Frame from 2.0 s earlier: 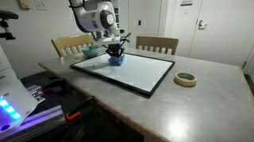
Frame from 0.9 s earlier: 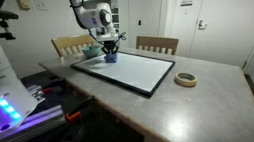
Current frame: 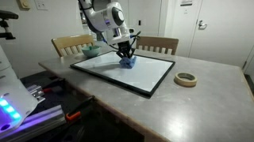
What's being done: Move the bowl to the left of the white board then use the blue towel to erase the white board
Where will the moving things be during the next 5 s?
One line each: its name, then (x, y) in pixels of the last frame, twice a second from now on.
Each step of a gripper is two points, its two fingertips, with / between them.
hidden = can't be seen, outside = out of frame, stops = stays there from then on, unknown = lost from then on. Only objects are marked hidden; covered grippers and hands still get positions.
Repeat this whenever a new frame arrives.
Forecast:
blue towel: (128, 63) (127, 63) (122, 60) (118, 57) (112, 56) (117, 57) (121, 59) (126, 61) (128, 61) (122, 58) (120, 56)
gripper: (129, 63)/(128, 63) (129, 63)/(128, 63) (123, 61)/(122, 61) (119, 58)/(118, 58) (114, 57)/(113, 57) (113, 57)/(112, 57) (122, 60)/(121, 60) (131, 63)/(130, 63) (129, 62)/(128, 62) (123, 58)/(122, 59) (121, 57)/(120, 57)

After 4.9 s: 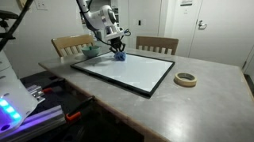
blue towel: (120, 56) (119, 55) (126, 56) (135, 58) (128, 56) (123, 55) (131, 56) (134, 57) (124, 54) (125, 56) (128, 58)
gripper: (121, 57)/(120, 57) (120, 56)/(119, 56) (127, 57)/(126, 57) (137, 59)/(136, 59) (129, 57)/(128, 57) (123, 55)/(123, 56) (132, 57)/(132, 57) (135, 57)/(134, 58) (123, 55)/(123, 55) (124, 55)/(123, 56) (129, 59)/(128, 60)

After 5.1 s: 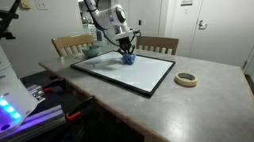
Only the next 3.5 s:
blue towel: (129, 59) (135, 61) (152, 65) (161, 65) stops
gripper: (130, 60)/(128, 60) (135, 62)/(134, 62) (154, 65)/(153, 66) (165, 64)/(163, 64) (162, 63)/(161, 63) (168, 65)/(166, 65) (165, 64)/(162, 64) (168, 57)/(158, 57)

